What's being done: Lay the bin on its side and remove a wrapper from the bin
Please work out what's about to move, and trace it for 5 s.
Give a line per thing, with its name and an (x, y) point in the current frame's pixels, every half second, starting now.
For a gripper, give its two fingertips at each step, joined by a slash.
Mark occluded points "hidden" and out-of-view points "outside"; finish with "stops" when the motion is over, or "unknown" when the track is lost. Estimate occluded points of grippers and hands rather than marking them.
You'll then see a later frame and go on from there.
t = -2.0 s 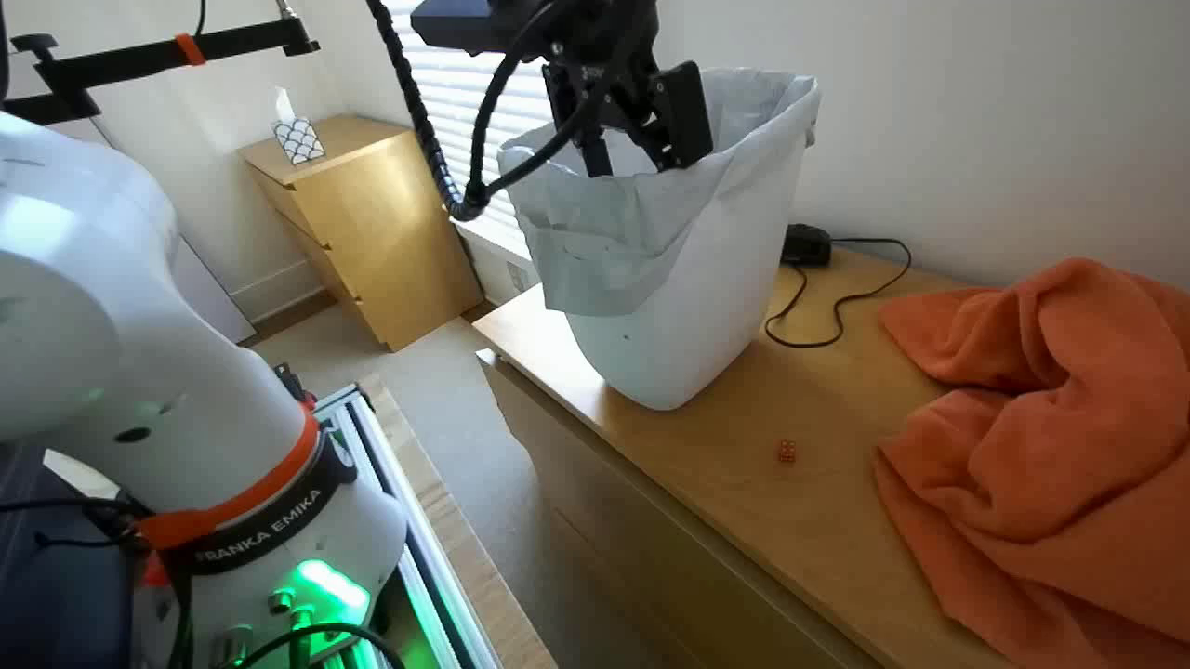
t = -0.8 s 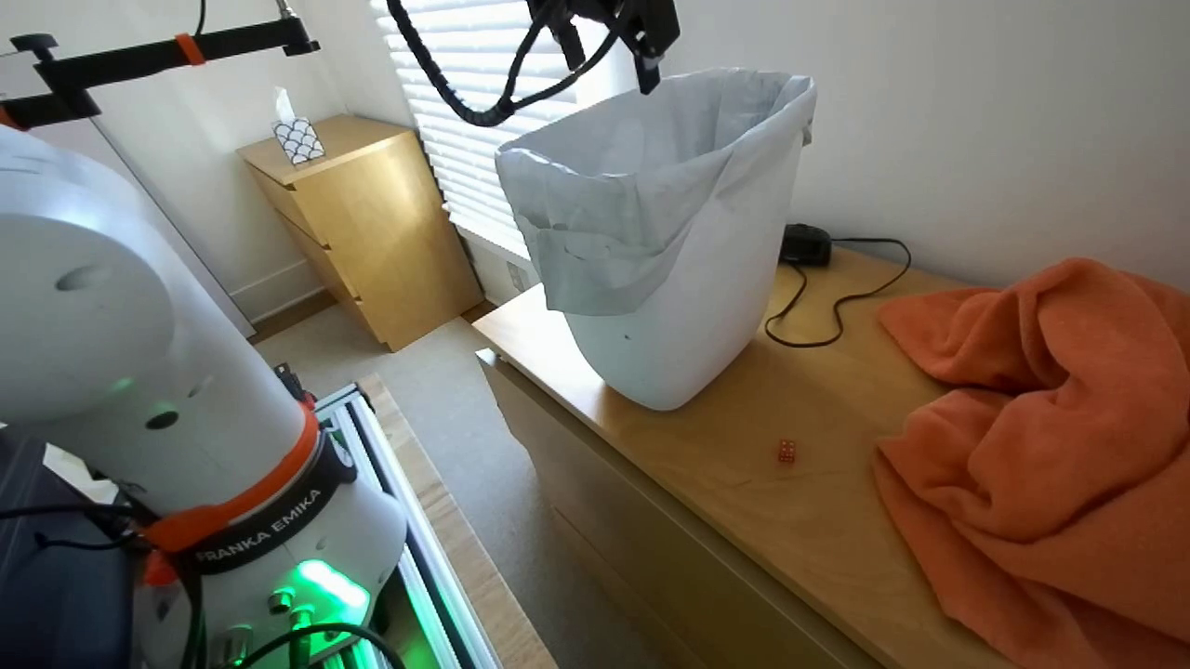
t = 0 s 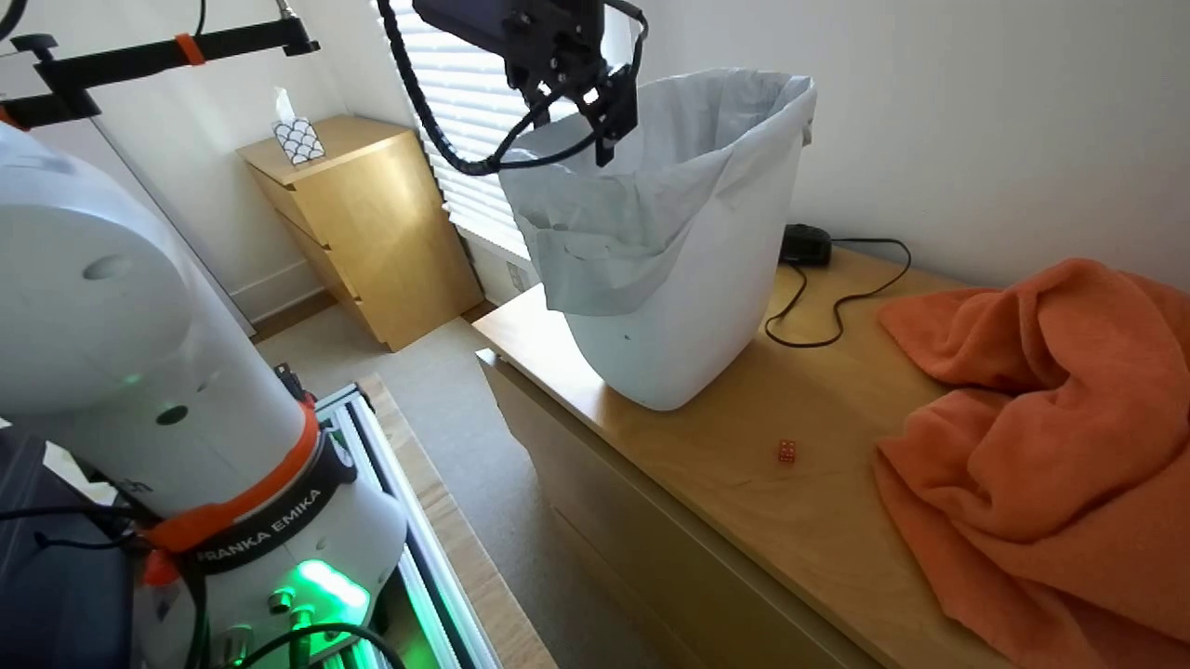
white bin with liner: (662, 227) (663, 228) (668, 224) (680, 218) (688, 218) (696, 223) (704, 231) (690, 246) (638, 275) (617, 300) (615, 305)
orange and green candy wrapper: hidden hidden hidden hidden (681, 247) (684, 253) (682, 256) (663, 256) (619, 269) (613, 294) (615, 308)
gripper: (603, 160)/(544, 131) (592, 186)/(568, 173) (591, 177)/(581, 171) (599, 166)/(590, 158) (601, 166)/(593, 156) (610, 169)/(602, 158) (617, 169)/(609, 158) (624, 164)/(615, 153) (614, 163)/(607, 151) (628, 189)/(621, 174) (671, 222)/(642, 155)

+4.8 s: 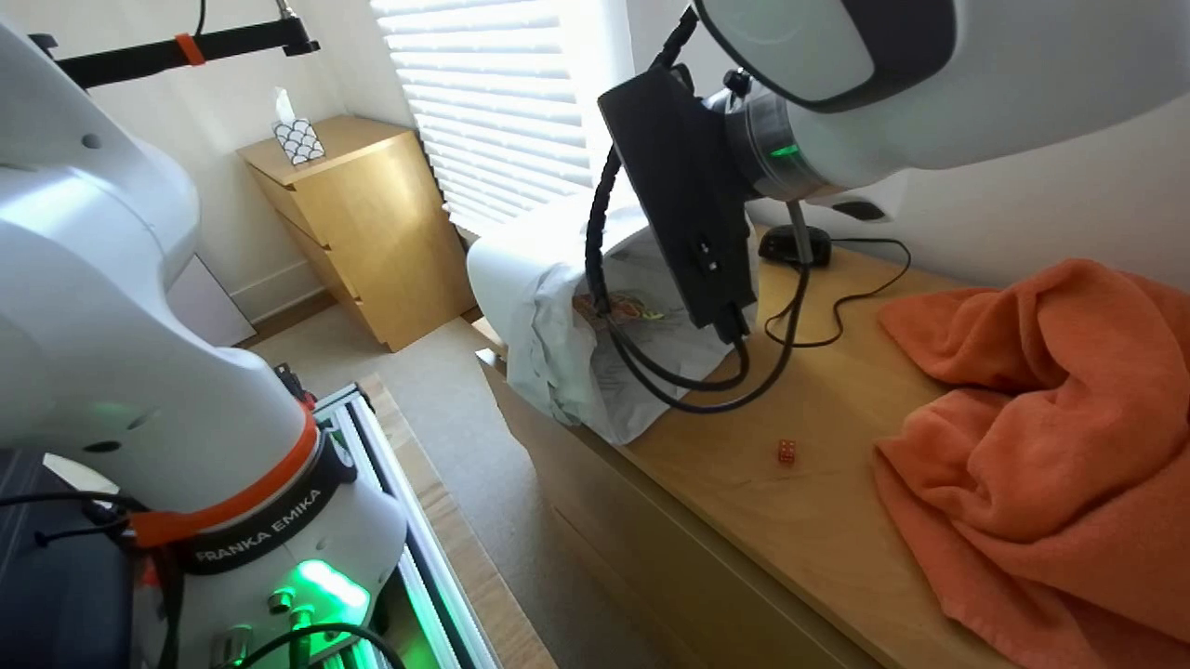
gripper: (651, 210)/(631, 164) (691, 237)/(652, 149) (692, 240)/(654, 149) (719, 285)/(690, 189) (733, 328)/(715, 237) (712, 317)/(697, 232) (691, 329)/(684, 253) (684, 336)/(684, 264) (669, 333)/(670, 263) (661, 328)/(661, 260) (657, 327)/(659, 269)

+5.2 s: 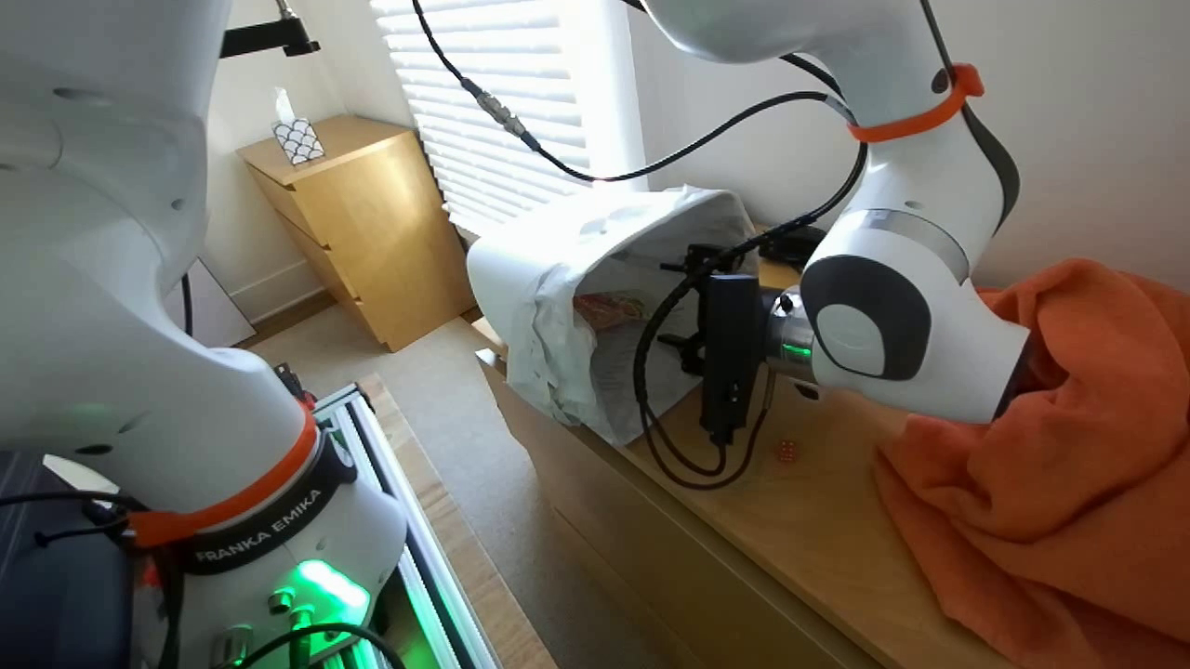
orange and green candy wrapper: (615, 308) (615, 308) (616, 309) (623, 313) (652, 326) (689, 330) (711, 337) (747, 362) (783, 386) (804, 408) (805, 409)
gripper: (659, 334)/(661, 269) (654, 321)/(655, 288) (654, 309)/(654, 308) (665, 311)/(665, 310) (695, 309)/(695, 308) (739, 309)/(739, 309) (770, 325)/(769, 324) (845, 363)/(844, 363) (879, 378)/(868, 345) (892, 369)/(857, 290) (937, 329)/(868, 247)

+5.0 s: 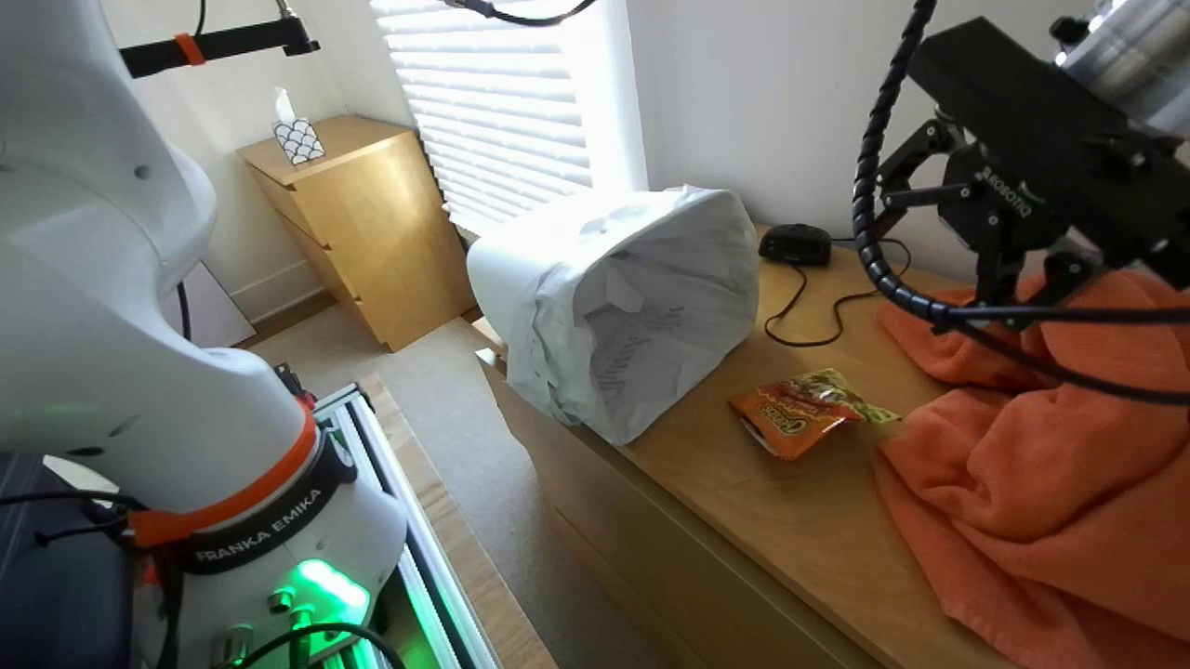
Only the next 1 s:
gripper: (937, 329)/(868, 247) (957, 205)/(860, 134) (918, 104)/(810, 47)

